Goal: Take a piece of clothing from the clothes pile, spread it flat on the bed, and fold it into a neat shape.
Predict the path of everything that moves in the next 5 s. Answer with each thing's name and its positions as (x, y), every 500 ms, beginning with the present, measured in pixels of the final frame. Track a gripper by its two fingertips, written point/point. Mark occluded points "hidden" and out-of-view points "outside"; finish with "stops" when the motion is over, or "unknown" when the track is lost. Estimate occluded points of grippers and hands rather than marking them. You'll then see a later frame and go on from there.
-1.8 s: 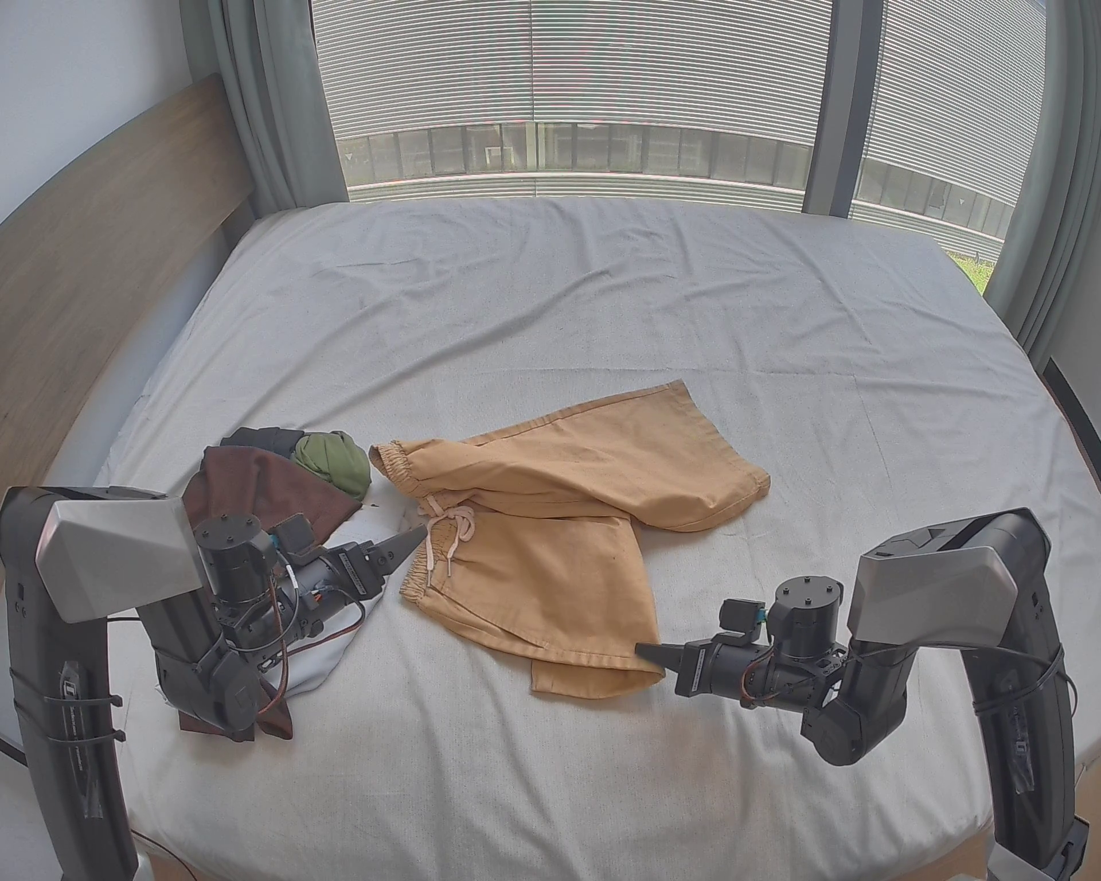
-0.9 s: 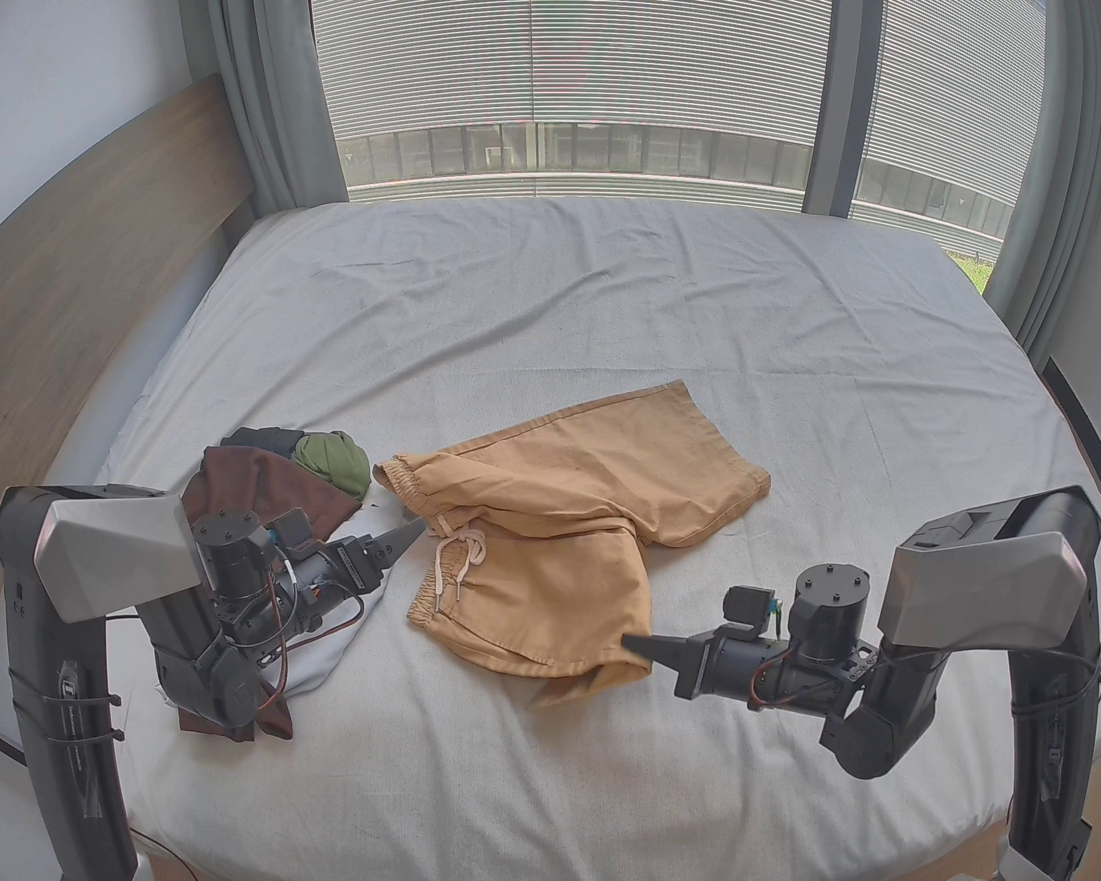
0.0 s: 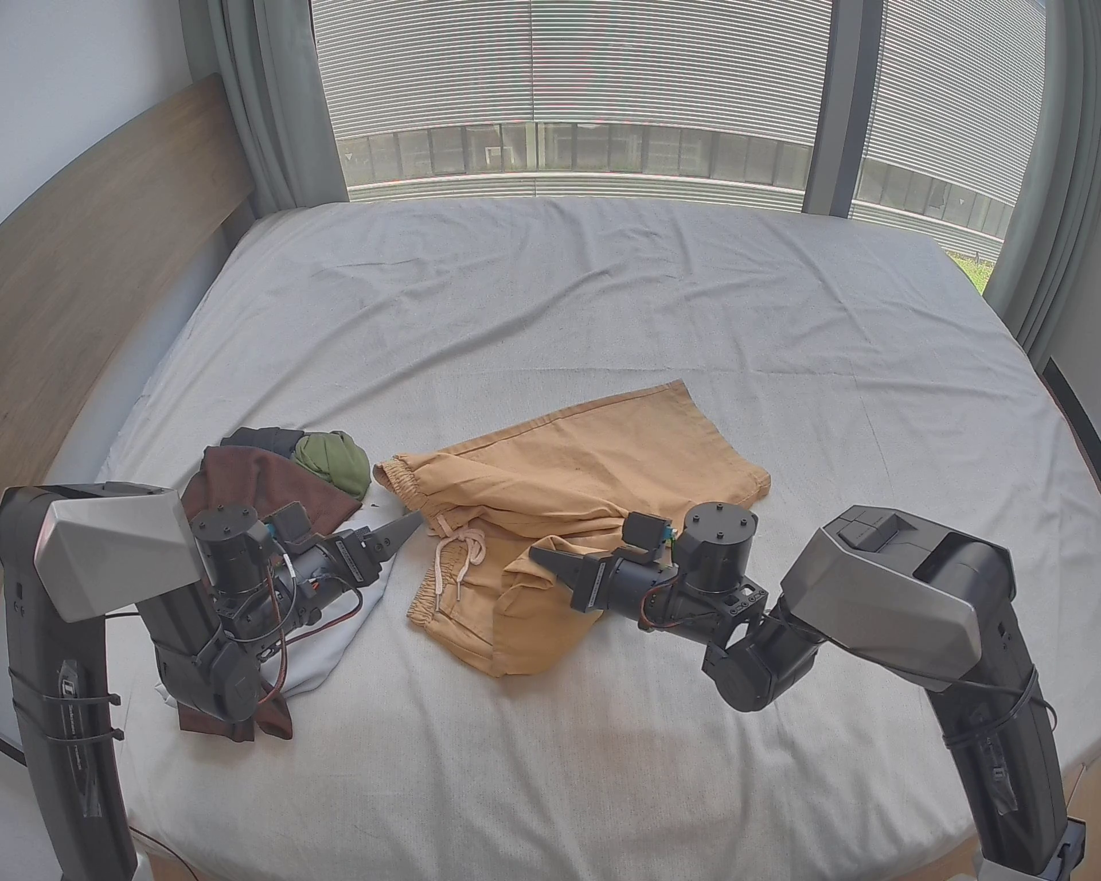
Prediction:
robot's right gripper: (535, 545)/(537, 545) (513, 551)/(528, 549) (556, 548)/(605, 548) (651, 552)/(698, 558) (633, 601)/(683, 597) (590, 636)/(642, 626) (561, 618)/(615, 606) (567, 606)/(592, 600) (569, 597)/(572, 596) (549, 556)/(553, 555) (534, 508)/(538, 508)

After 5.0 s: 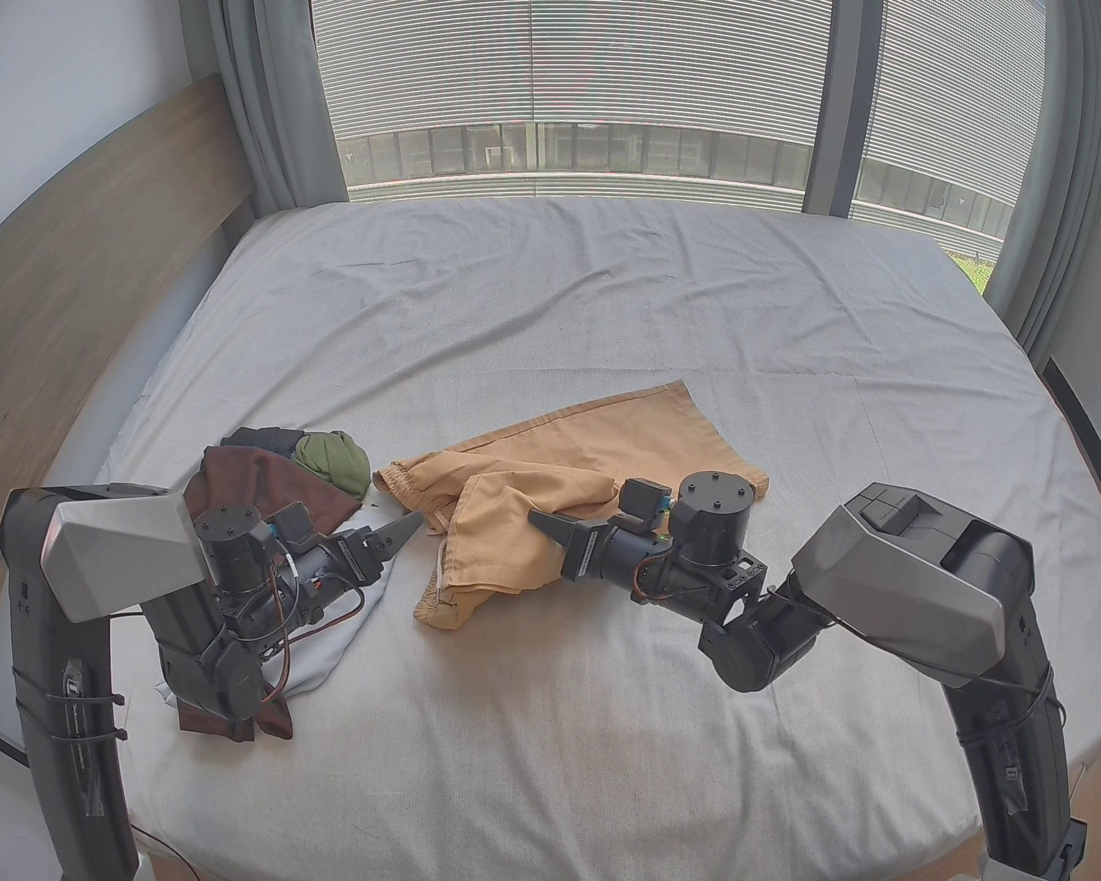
robot's left gripper: (369, 527)/(419, 514) (370, 531)/(420, 517) (371, 535)/(421, 522) (373, 537)/(424, 524) (379, 541)/(430, 529) (378, 541)/(429, 528) (375, 539)/(426, 526) (375, 539)/(426, 526) (376, 540)/(427, 527) stops
robot's right gripper: (534, 508)/(538, 508) (531, 516)/(535, 515) (517, 527)/(549, 524) (519, 544)/(578, 537) (541, 566)/(595, 570) (525, 567)/(567, 603) (517, 569)/(558, 606) (521, 540)/(558, 577) (551, 560)/(557, 565) (620, 533)/(622, 535) (695, 506)/(697, 508)

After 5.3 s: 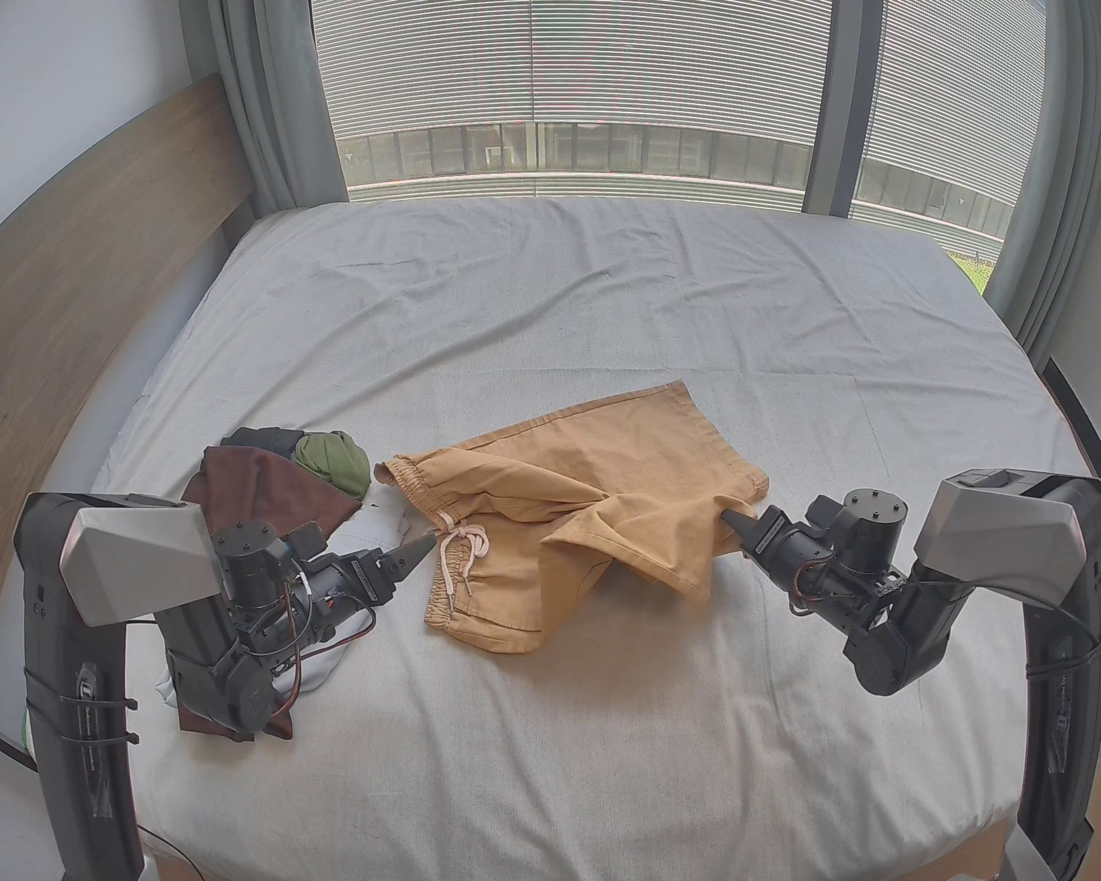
tan drawstring shorts: (580, 515) (588, 524) (595, 533) (597, 535) stops
robot's right gripper: (727, 509)/(729, 511) (783, 515)/(784, 517) (790, 514)/(792, 516) (790, 517)/(792, 519) (760, 524)/(796, 550) (743, 561)/(780, 585) (712, 584)/(751, 604) (709, 596)/(747, 617) (713, 594)/(747, 618) (705, 598)/(736, 622) (692, 611)/(725, 633)

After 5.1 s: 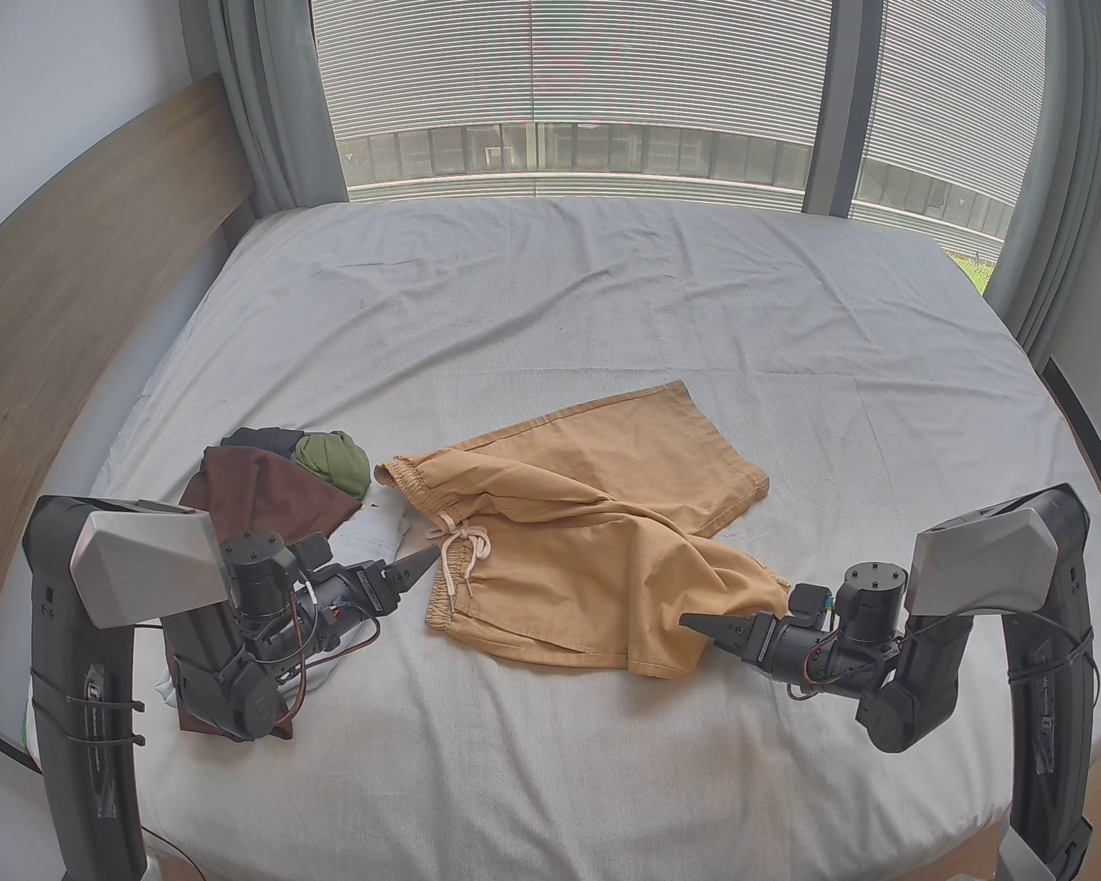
robot's right gripper: (685, 614)/(718, 635) (669, 638)/(689, 648) (688, 651)/(690, 652) (695, 597)/(696, 598) (680, 553)/(681, 554) (668, 532)/(669, 533) (660, 511)/(690, 537) (646, 558)/(681, 582) (632, 580)/(669, 605) (633, 561)/(671, 589) (657, 562)/(663, 567)

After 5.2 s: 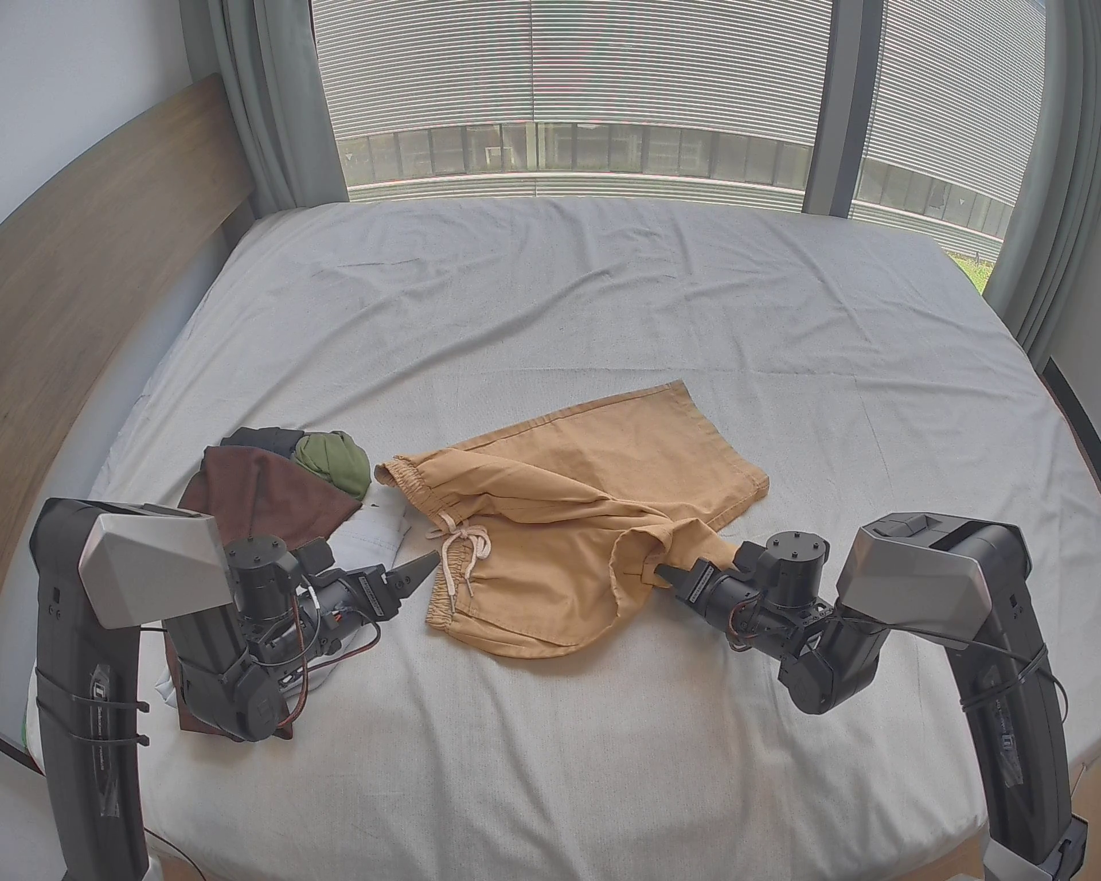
tan drawstring shorts: (581, 525) (585, 528) (589, 532) (590, 533) (591, 534) (597, 539) (604, 544) stops
robot's left gripper: (383, 565)/(435, 555) (381, 564)/(434, 554) (380, 563)/(433, 552) (380, 563)/(433, 552) (380, 563)/(432, 552) (380, 562)/(432, 552) (380, 563)/(433, 552) (381, 564)/(434, 554) (387, 575)/(441, 568) (400, 583)/(455, 579) (428, 604)/(482, 594)
robot's right gripper: (661, 563)/(663, 565) (692, 581)/(694, 582) (717, 586)/(723, 592) (695, 576)/(734, 610) (711, 606)/(713, 607) (743, 623)/(745, 625) (786, 658)/(788, 659) (789, 674)/(791, 675) (781, 668)/(801, 680) (768, 666)/(815, 681) (784, 705)/(828, 714)

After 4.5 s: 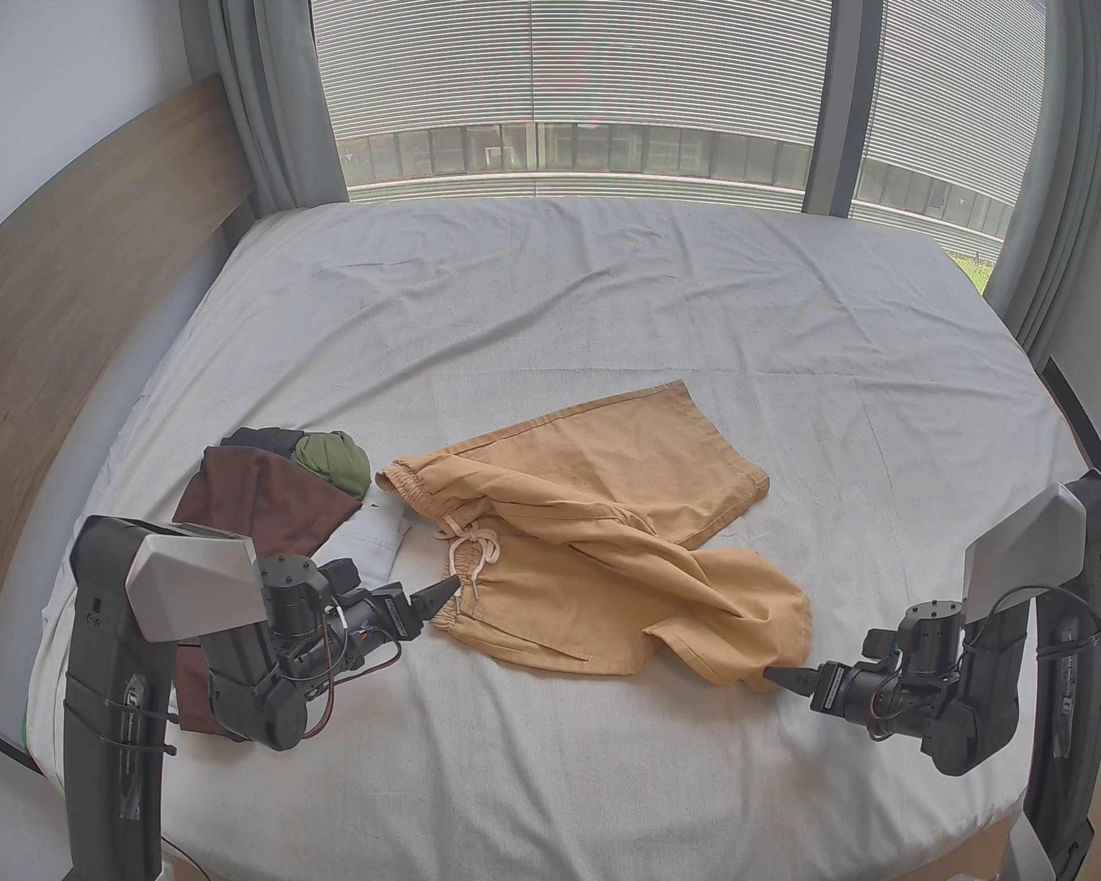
tan drawstring shorts: (606, 549) (606, 549) (606, 549) (604, 551) (595, 557) (595, 559) (594, 560) (594, 561) (589, 564) (586, 568) (583, 572)
robot's left gripper: (400, 583)/(455, 579) (428, 604)/(482, 594) (440, 612)/(481, 605) (444, 613)/(448, 612) (406, 614)/(411, 613) (406, 611)/(411, 610) (406, 612)/(411, 611) (406, 612)/(411, 611) (404, 637)/(409, 636) (383, 673)/(388, 672) (377, 660)/(382, 659)
robot's right gripper: (768, 666)/(815, 681) (784, 705)/(828, 714) (795, 694)/(839, 703) (796, 698)/(840, 707) (776, 696)/(822, 698) (732, 686)/(777, 681) (716, 702)/(755, 697) (751, 697)/(773, 709) (783, 702)/(806, 720) (770, 693)/(799, 705) (765, 682)/(802, 690)

